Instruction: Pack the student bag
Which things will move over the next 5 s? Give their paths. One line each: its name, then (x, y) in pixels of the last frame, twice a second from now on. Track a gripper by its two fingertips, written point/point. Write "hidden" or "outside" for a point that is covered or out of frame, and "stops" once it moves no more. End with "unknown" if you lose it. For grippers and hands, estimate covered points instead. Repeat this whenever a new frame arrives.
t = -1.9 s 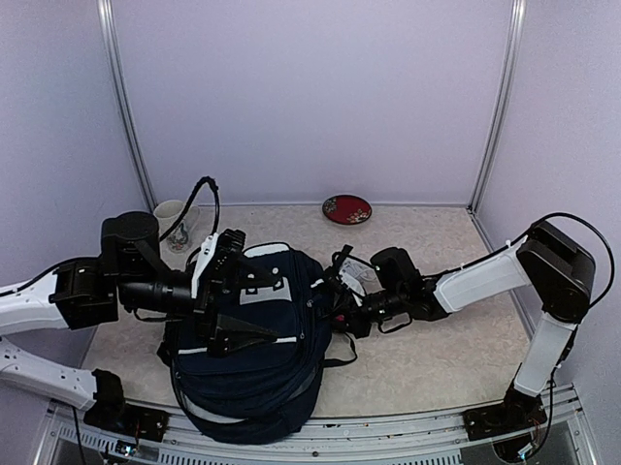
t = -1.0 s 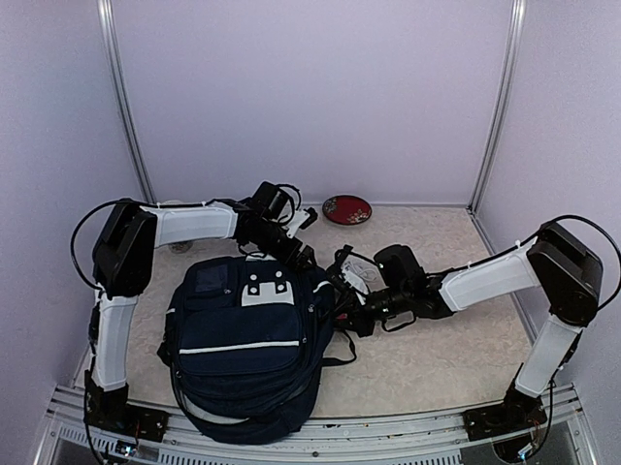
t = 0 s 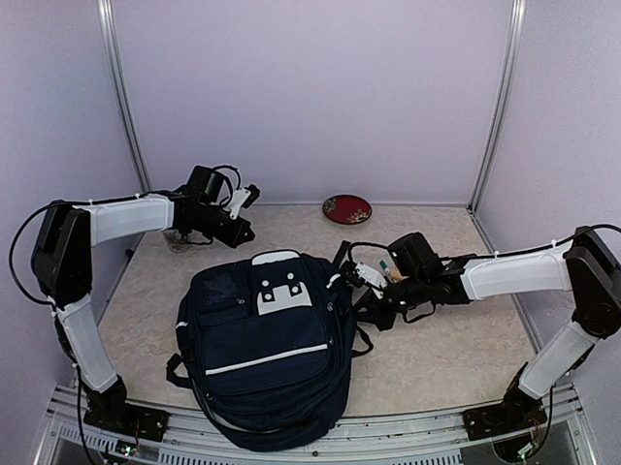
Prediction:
navy blue backpack: (266, 347) (264, 345) (264, 341) (266, 337) (271, 332) (270, 322) (271, 305) (282, 287) (289, 275) (289, 276) (296, 282)
robot's left gripper: (254, 239)/(254, 239) (316, 232)/(327, 254) (314, 241)/(313, 262) (316, 249)/(314, 266) (298, 248)/(298, 249) (260, 221)/(261, 222) (233, 208)/(233, 209) (210, 222)/(226, 249) (199, 201)/(209, 243) (290, 171)/(310, 211) (306, 183)/(313, 204)
robot's right gripper: (349, 316)/(349, 316) (336, 292)/(336, 292) (335, 287)/(335, 287) (333, 286)/(333, 286) (345, 287)/(345, 287) (358, 285)/(358, 285) (377, 276)/(377, 276) (373, 189)/(373, 189) (348, 172)/(348, 172) (333, 171)/(333, 171) (332, 179)/(332, 179)

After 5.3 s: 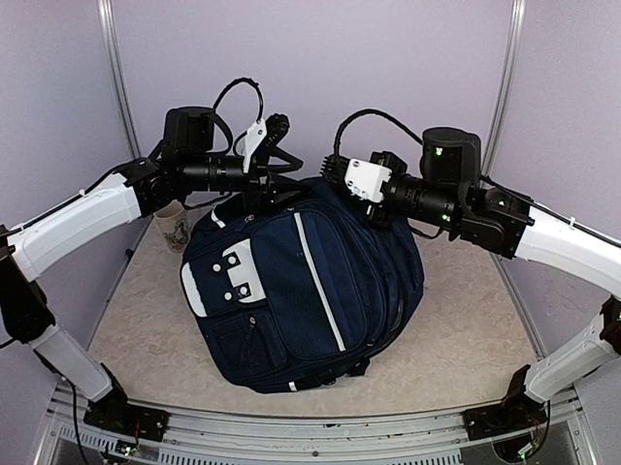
navy blue backpack: (301, 286) (307, 291) (291, 283) (275, 276) (314, 280) (313, 272) (313, 271) (314, 271) (315, 273) (313, 275) (301, 273)
robot's left gripper: (302, 168)/(309, 191) (330, 198)/(330, 199) (282, 188)/(283, 189) (237, 182)/(238, 183) (234, 209)/(252, 253) (244, 146)/(267, 197) (309, 164)/(332, 209) (291, 134)/(313, 172) (310, 155)/(327, 189) (303, 165)/(305, 169) (268, 157)/(271, 160)
robot's right gripper: (334, 179)/(334, 179) (340, 187)/(340, 187) (362, 192)/(362, 192) (388, 201)/(388, 201) (375, 168)/(375, 168) (348, 150)/(348, 150) (348, 153)/(348, 153) (350, 155)/(350, 155) (351, 155)/(351, 155) (381, 176)/(381, 176) (408, 233)/(408, 233)

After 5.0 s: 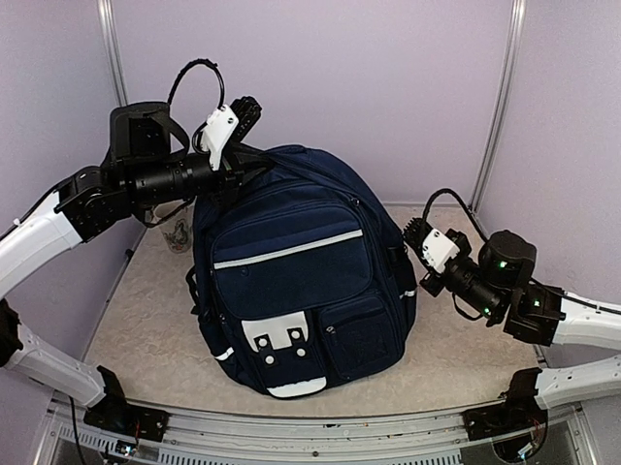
navy blue backpack: (300, 273) (292, 275) (280, 274) (287, 275) (284, 275) (286, 275) (287, 275) (284, 275) (281, 275) (286, 277) (288, 280)
robot's left gripper: (267, 157)/(269, 160) (261, 157)/(264, 160) (265, 164)/(268, 167) (278, 167)/(280, 170) (277, 170)/(280, 173) (202, 173)/(232, 206) (222, 236)/(249, 267) (234, 247)/(236, 250) (237, 253)/(240, 256) (246, 259)/(251, 264) (248, 267)/(252, 273)
robot's right gripper: (408, 236)/(408, 236) (400, 260)/(400, 260) (422, 215)/(448, 175) (330, 221)/(347, 181) (327, 206)/(328, 203) (342, 209)/(342, 205) (338, 201)/(338, 197) (325, 192)/(325, 189) (325, 175)/(332, 159) (355, 195)/(371, 171) (336, 207)/(343, 193)

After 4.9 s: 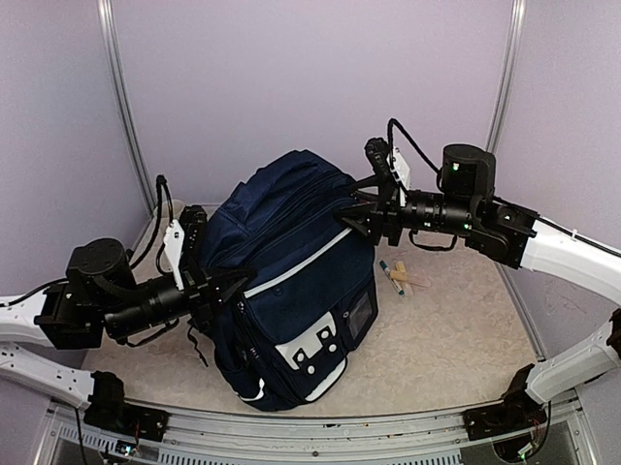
navy blue backpack: (288, 280) (283, 283) (285, 282) (281, 275) (272, 264) (274, 258) (289, 259) (301, 259) stops
robot's left gripper: (250, 265)/(254, 271) (239, 270)/(245, 280) (221, 276)/(234, 307) (237, 304)/(238, 306) (219, 249)/(222, 251) (277, 237)/(281, 240) (296, 221)/(299, 222) (311, 228)/(314, 229) stops
robot's right gripper: (333, 215)/(344, 192) (345, 198)/(345, 198) (355, 202)/(355, 202) (358, 202)/(358, 198) (388, 180)/(398, 163) (315, 246)/(320, 217) (316, 302)/(317, 274) (306, 284)/(308, 256) (319, 263)/(319, 244) (322, 245)/(322, 232) (321, 236)/(321, 236)

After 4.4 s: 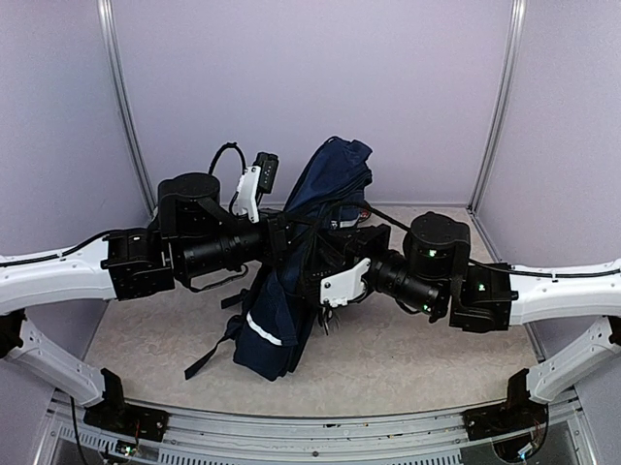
robot's left gripper: (313, 225)/(316, 225) (311, 227)/(314, 227) (311, 231)/(314, 232) (312, 233)/(315, 234) (314, 236)/(317, 237) (314, 234)/(316, 235) (313, 226)/(315, 227) (314, 227)/(316, 228) (313, 226)/(315, 227) (292, 231)/(294, 233) (244, 214)/(273, 234)
robot's right gripper: (322, 246)/(322, 232) (321, 236)/(321, 236) (330, 224)/(335, 206) (342, 218)/(351, 194) (321, 286)/(329, 246) (324, 261)/(334, 229) (326, 238)/(331, 222) (325, 225)/(329, 212) (325, 217)/(325, 216) (345, 183)/(345, 183) (336, 178)/(336, 178)

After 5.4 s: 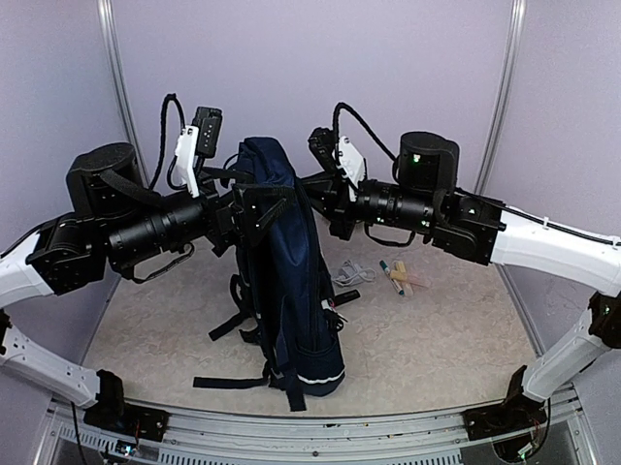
navy blue backpack: (286, 269) (271, 271) (272, 274) (272, 269) (268, 264) (272, 260) (273, 261) (276, 264) (271, 268) (267, 271) (263, 274)
pink and black highlighter: (339, 300) (339, 300) (339, 300) (339, 300) (339, 300) hidden hidden hidden hidden hidden (354, 308)
robot's left gripper: (255, 179)/(293, 193) (226, 202)/(262, 207) (265, 220)/(268, 223) (248, 227)/(251, 234) (221, 234)/(224, 241) (213, 178)/(244, 211) (244, 163)/(275, 187) (262, 181)/(271, 191) (259, 191)/(271, 203) (256, 190)/(268, 202) (247, 186)/(259, 198)
robot's right gripper: (290, 189)/(290, 189) (262, 194)/(262, 194) (279, 179)/(280, 179) (342, 159)/(342, 159) (362, 181)/(362, 181) (330, 172)/(330, 172) (319, 173)/(319, 173) (360, 183)/(360, 183) (372, 212)/(372, 212) (364, 219)/(364, 219) (355, 206)/(358, 207)

